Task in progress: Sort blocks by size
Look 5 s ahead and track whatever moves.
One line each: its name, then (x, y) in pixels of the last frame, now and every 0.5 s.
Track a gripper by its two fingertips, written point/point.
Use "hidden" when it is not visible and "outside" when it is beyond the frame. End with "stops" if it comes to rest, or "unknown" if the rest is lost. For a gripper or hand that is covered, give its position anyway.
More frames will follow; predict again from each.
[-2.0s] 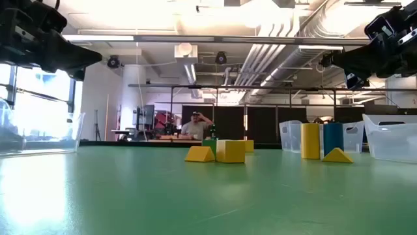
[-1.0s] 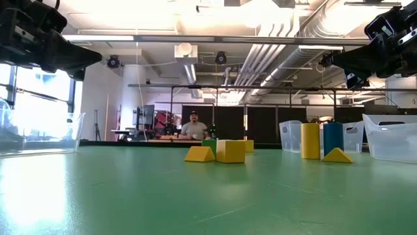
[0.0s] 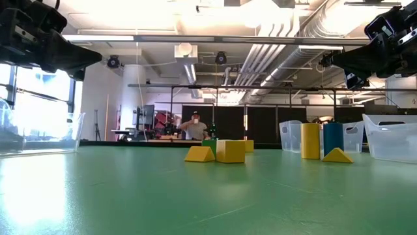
robot's left gripper: (100, 57)/(100, 57) (100, 57)/(100, 57) (100, 55)/(100, 55) (102, 44)/(102, 44) (100, 27)/(100, 27) (99, 24)/(99, 24) (99, 24)/(99, 24) (98, 33)/(98, 33) (97, 40)/(97, 40) stops
robot's right gripper: (332, 61)/(332, 61) (332, 61)/(332, 61) (334, 28)/(334, 28) outside outside outside outside outside outside outside outside

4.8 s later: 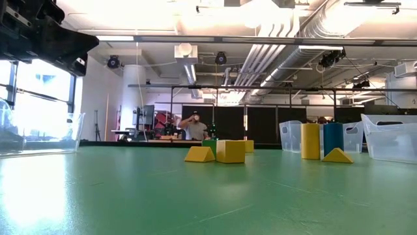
yellow cylinder block: hidden hidden (395, 68) (407, 115) (409, 138) (405, 140) stops
robot's left gripper: (97, 40)/(97, 40) (97, 40)/(97, 40) (98, 41)/(98, 41) (98, 41)/(98, 41) (98, 41)/(98, 41) (99, 40)/(99, 40) outside outside (157, 20)/(157, 20) (18, 72)/(9, 68) outside
robot's right gripper: outside outside (399, 58)/(405, 60) (415, 106)/outside (409, 131)/(412, 126) (394, 111)/(402, 109) (321, 39)/(322, 54) (280, 32)/(278, 43) (229, 78)/(235, 77) (225, 78)/(229, 75) (222, 75)/(222, 74)

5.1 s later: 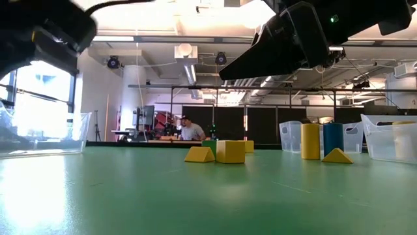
yellow cube block: hidden hidden hidden (91, 69) (66, 99) (40, 129) (29, 142) stops
robot's left gripper: outside outside outside (96, 63)/(93, 64) (22, 106)/(20, 109) (30, 121)/(31, 124) (26, 120)/(28, 126) (61, 89)/(64, 92) (151, 96)/(154, 92) (167, 94)/(169, 87) (167, 91)/(169, 85)
robot's right gripper: (222, 75)/(223, 74) (225, 72)/(226, 74) (226, 72)/(226, 74) (226, 71)/(226, 73) (225, 78)/(226, 81) (225, 80)/(226, 82) (226, 82)/(227, 83) (226, 82)/(229, 82) (253, 100)/(258, 98) (235, 124)/(246, 124) (217, 119)/(229, 122)

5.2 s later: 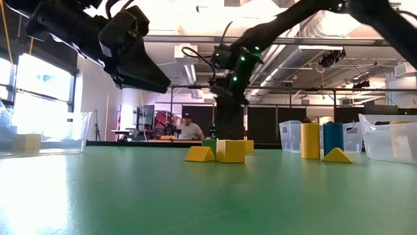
small dark block: hidden hidden hidden hidden hidden (256, 90) (279, 83) (296, 108) hidden hidden hidden
robot's right gripper: (218, 120)/(224, 121) (233, 131)/(224, 129) (231, 143)/(220, 141) (231, 149)/(221, 147) (241, 134)/(236, 134) (261, 81)/(258, 81) (273, 78)/(271, 79) (295, 107)/(292, 107) (299, 133)/(296, 131) (304, 145)/(301, 143) (302, 149)/(296, 146)

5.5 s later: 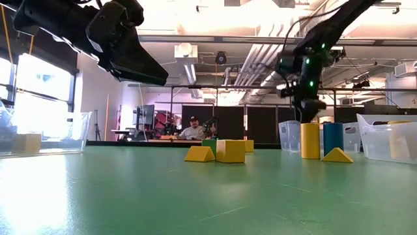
yellow cylinder block: (400, 140) (400, 140) (400, 140) (400, 140) (400, 140) (400, 140) (400, 140) (400, 140) (400, 140) (400, 140) (391, 139)
blue cylinder block: (333, 140) (333, 140) (333, 140) (333, 140) (333, 140) (333, 140) (333, 140) (333, 125) hidden hidden (409, 129)
robot's right gripper: (300, 127)/(297, 123) (284, 96)/(282, 93) (264, 89)/(263, 86) (262, 86)/(265, 94) (307, 82)/(306, 88) (334, 116)/(333, 121) (332, 131)/(330, 133) (329, 135)/(327, 135) (378, 75)/(374, 76) outside (415, 129)/outside

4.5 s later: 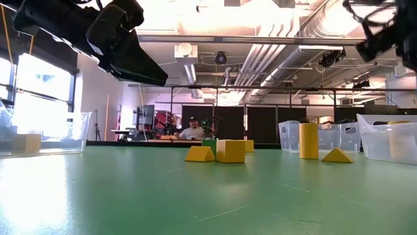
yellow cylinder block: (400, 140) (391, 139) (384, 138) (382, 138) (382, 138) (382, 138) (382, 138) (384, 143) (388, 149) stops
blue cylinder block: hidden (409, 129) (407, 137) (407, 145) (407, 149) stops
robot's left gripper: (165, 82)/(166, 78) (165, 82)/(167, 77) (165, 81)/(167, 77) (165, 81)/(167, 77) (167, 79)/(168, 74) (167, 79)/(168, 74) (167, 79)/(169, 74) (167, 79)/(168, 74) (167, 79)/(168, 74) (167, 79)/(168, 74) (169, 76)/(171, 70)
robot's right gripper: outside (415, 129)/outside (405, 132)/(410, 128) (394, 127)/(401, 121) (347, 75)/(353, 75) (361, 90)/(369, 90) (370, 117)/(370, 117) (375, 123)/(375, 123) (382, 107)/(382, 107) (368, 16)/(368, 16) (351, 42)/(351, 43)

